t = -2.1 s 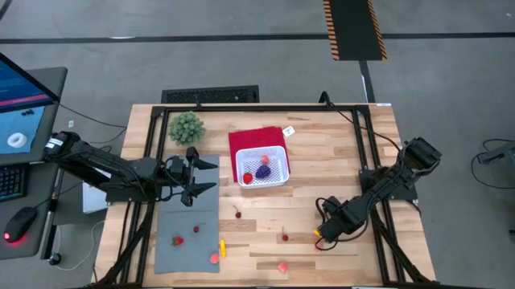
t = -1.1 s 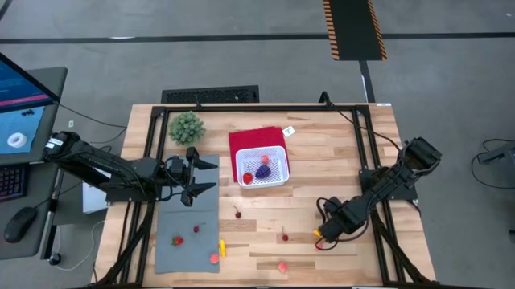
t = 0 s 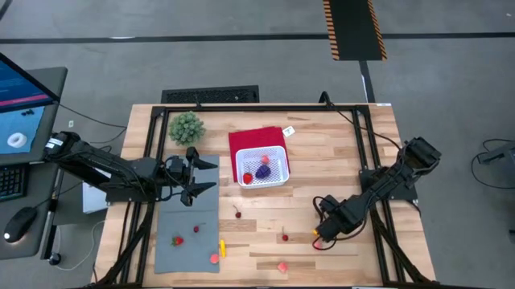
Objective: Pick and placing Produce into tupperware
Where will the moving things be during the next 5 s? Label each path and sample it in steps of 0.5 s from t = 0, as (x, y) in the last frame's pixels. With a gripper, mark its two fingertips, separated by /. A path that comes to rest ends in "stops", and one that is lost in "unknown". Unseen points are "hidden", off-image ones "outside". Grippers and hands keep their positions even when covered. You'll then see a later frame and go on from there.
robot's right gripper: (338, 220)/(338, 220) (337, 223)/(342, 219) (337, 224)/(343, 218) (337, 227)/(342, 223) (342, 227)/(342, 227) (340, 220)/(340, 219) (322, 203)/(322, 203) (299, 183)/(300, 183) (294, 173)/(294, 172) (302, 170)/(302, 170) (308, 166)/(308, 165)

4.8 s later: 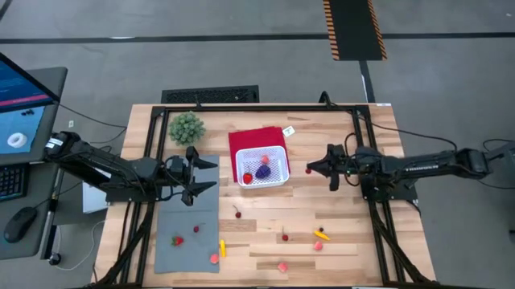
dark red cherry: (308, 170) (310, 159) (312, 147) (313, 146) (307, 147) (275, 152) (256, 160) (251, 161) stops
robot's right gripper: (307, 166)/(307, 165) (310, 154)/(310, 154) (313, 142)/(313, 142) (313, 142)/(313, 142) (306, 144)/(306, 144) (273, 150)/(273, 149) (256, 160)/(256, 160) (257, 161)/(257, 160) (279, 164)/(279, 163) (298, 204)/(298, 202) (292, 206)/(292, 204)

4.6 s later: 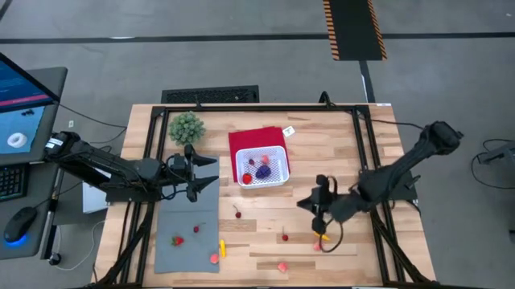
robot's left gripper: (217, 161)/(219, 176) (218, 166)/(218, 182) (218, 165)/(218, 181) (221, 169)/(223, 183) (224, 188)/(226, 202) (225, 197)/(224, 211) (232, 198)/(229, 212) (236, 199)/(233, 213) (237, 202)/(235, 210) (235, 205)/(234, 210) (238, 206)/(238, 206)
robot's right gripper: (297, 205)/(298, 203) (293, 205)/(293, 203) (304, 186)/(303, 184) (305, 183)/(305, 182) (304, 185)/(304, 184) (306, 191)/(306, 190) stops

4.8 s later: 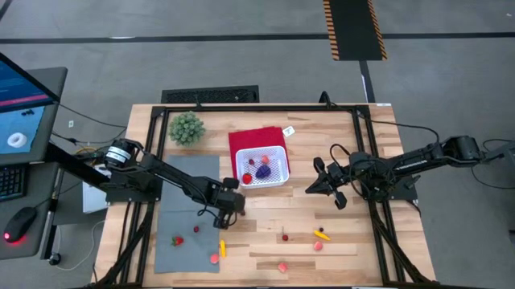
dark red cherry: (242, 212) (234, 200) (226, 187) (218, 174) (212, 154) (219, 149) (234, 150) (242, 155) (246, 162) (250, 170) (251, 171)
robot's left gripper: (236, 207)/(236, 207) (242, 199)/(242, 199) (231, 189)/(231, 189) (216, 174)/(216, 174) (208, 152)/(208, 152) (218, 159)/(218, 159) (228, 152)/(228, 152) (242, 154)/(242, 154) (245, 160)/(246, 161) (256, 151)/(257, 154) (238, 172)/(238, 175)
robot's right gripper: (306, 192)/(306, 191) (306, 192)/(306, 191) (305, 184)/(305, 182) (304, 174)/(303, 173) (303, 175)/(303, 174) (306, 179)/(305, 178) (303, 177)/(302, 176) (298, 176)/(298, 174) (298, 176)/(298, 175) (298, 176)/(298, 175) (307, 182)/(306, 181)

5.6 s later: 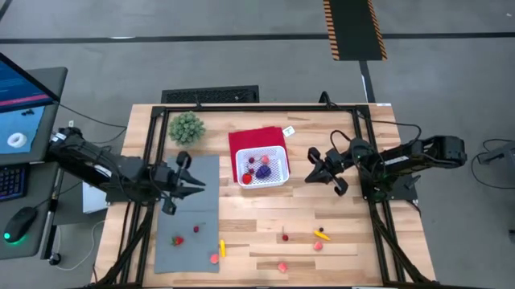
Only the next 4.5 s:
robot's left gripper: (205, 184)/(204, 188) (199, 181)/(198, 184) (196, 174)/(196, 177) (196, 177)/(195, 180) (201, 180)/(201, 182) (204, 193)/(205, 195) (212, 200)/(212, 203) (206, 206)/(206, 209) (204, 216)/(207, 223) (205, 221)/(207, 225)
robot's right gripper: (306, 182)/(305, 180) (303, 191)/(302, 190) (286, 184)/(285, 183) (267, 195)/(267, 194) (262, 195)/(262, 194) (264, 199)/(264, 198) (301, 178)/(300, 177) (314, 179)/(313, 178) stops

